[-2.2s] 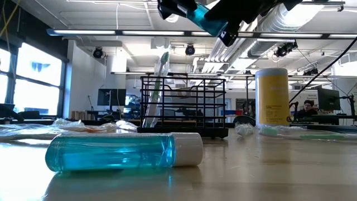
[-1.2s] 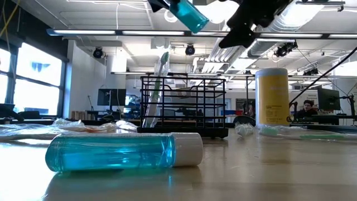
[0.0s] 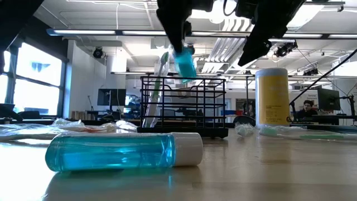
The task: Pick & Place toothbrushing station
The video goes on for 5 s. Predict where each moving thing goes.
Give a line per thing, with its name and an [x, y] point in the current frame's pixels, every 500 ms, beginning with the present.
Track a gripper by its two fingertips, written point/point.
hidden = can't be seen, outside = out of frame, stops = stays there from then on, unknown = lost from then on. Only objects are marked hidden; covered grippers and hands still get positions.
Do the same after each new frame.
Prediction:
blue mouthwash bottle with white cap: [184, 61] [184, 73] [185, 83] [186, 86] [185, 89] [183, 93] [182, 99] [180, 105] stops
robot's left gripper: [175, 50]/[174, 47] [177, 62]/[176, 60] [180, 73]/[179, 72] [180, 75]/[179, 74] [178, 75]/[178, 73] [174, 87]/[173, 86] [175, 92]/[173, 92] [173, 98]/[172, 98] [172, 98]/[170, 98] [173, 99]/[170, 99] [177, 91]/[175, 90]
robot's right gripper: [243, 52]/[238, 66] [243, 53]/[238, 66] [248, 59]/[244, 70] [250, 66]/[246, 75] [249, 65]/[245, 75] [250, 67]/[246, 76] [251, 67]/[246, 76] [248, 65]/[244, 75] [247, 67]/[244, 75] [249, 68]/[245, 76] [247, 65]/[244, 74]

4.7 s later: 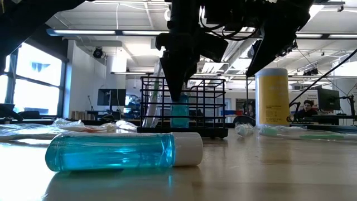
robot's left gripper: [173, 99]/[171, 99] [177, 89]/[174, 88] [175, 88]/[172, 87] [177, 78]/[175, 77] [177, 63]/[176, 61] outside [95, 2]/outside [57, 72]/[39, 68] [28, 112]/[5, 111] [25, 119]/[2, 117] [21, 134]/outside
robot's right gripper: [249, 68]/[245, 76] [246, 65]/[243, 74] [246, 65]/[242, 73] [244, 59]/[241, 68] [244, 45]/[241, 56] [248, 42]/[244, 55] [266, 29]/[256, 48] [262, 19]/[252, 40] [253, 21]/[241, 38] [243, 47]/[233, 58] [255, 40]/[239, 56]

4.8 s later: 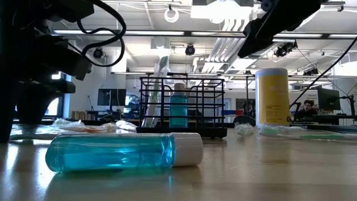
green toothbrush in clear wrapper: [35, 133] [37, 120] [58, 69] [88, 4] hidden hidden [220, 3] [211, 9] [207, 16] [207, 23] [208, 29]
robot's left gripper: [21, 132]/outside [8, 130]/[6, 130] [49, 50]/[49, 50] outside outside outside outside outside outside outside [136, 8]/[134, 6]
robot's right gripper: [255, 41]/[238, 57] [258, 43]/[241, 59] [255, 41]/[240, 58] outside/[208, 16] outside outside outside outside outside outside [204, 3]/[204, 3]

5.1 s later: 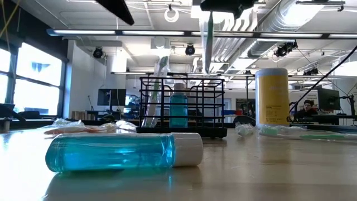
green toothbrush in clear wrapper: [208, 31] [207, 44] [210, 59] [208, 73] [205, 85] stops
robot's left gripper: [131, 16]/[130, 14] [124, 40]/[122, 38] [125, 41]/[123, 38] [128, 36]/[126, 33] [128, 36]/[126, 33] [128, 36]/[126, 33] [127, 36]/[126, 33] [127, 36]/[126, 33] [126, 37]/[124, 33] [119, 54]/[115, 49] [100, 30]/[91, 21]
robot's right gripper: [199, 7]/[199, 8] [196, 23]/[196, 23] [200, 41]/[200, 41] [197, 56]/[197, 56] [193, 69]/[193, 69] [194, 72]/[195, 73] [193, 69]/[195, 74] [196, 59]/[199, 65] [214, 37]/[214, 46] outside outside

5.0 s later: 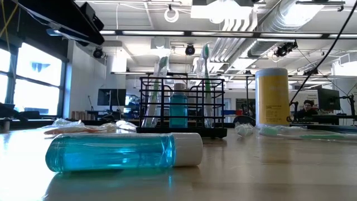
robot's left gripper: [100, 30]/[91, 21] [74, 16]/[64, 5] [54, 28]/[36, 13] [54, 29]/[36, 13] [53, 32]/[35, 18] [53, 31]/[35, 17] [53, 31]/[35, 17] [53, 31]/[35, 17] [53, 31]/[35, 17] [54, 27]/[36, 11] [55, 27]/[38, 12]
robot's right gripper: outside outside/[193, 21] [193, 82]/[175, 91] [183, 140]/[174, 131] [184, 168]/[175, 152] [174, 170]/[173, 155] [177, 189]/[176, 168] [177, 181]/[176, 168] [192, 178]/[186, 166] outside/[171, 187] outside/[179, 197]

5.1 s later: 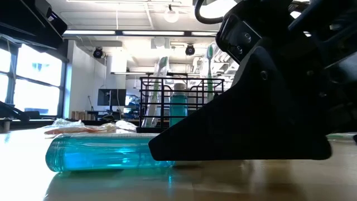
blue mouthwash bottle with white cap: [124, 152] [157, 106] [190, 61] [214, 24] [203, 19] [193, 21] [187, 47] [187, 62] [187, 65] [183, 72] [184, 83]
robot's left gripper: [55, 27]/[38, 12] [55, 27]/[37, 12] [55, 27]/[36, 11] [51, 26]/[30, 11] [49, 23]/[23, 14] [93, 61]/[77, 55] [74, 57]/[54, 47] [82, 50]/[64, 39] [85, 47]/[68, 35] stops
robot's right gripper: outside/[180, 198] outside [214, 153]/[207, 154] [248, 6]/[241, 17] [223, 5]/[219, 10] [210, 20]/[204, 17] [198, 45]/[191, 40] [199, 53]/[191, 49] [198, 59]/[189, 55] [194, 63]/[186, 59] [195, 77]/[186, 73]

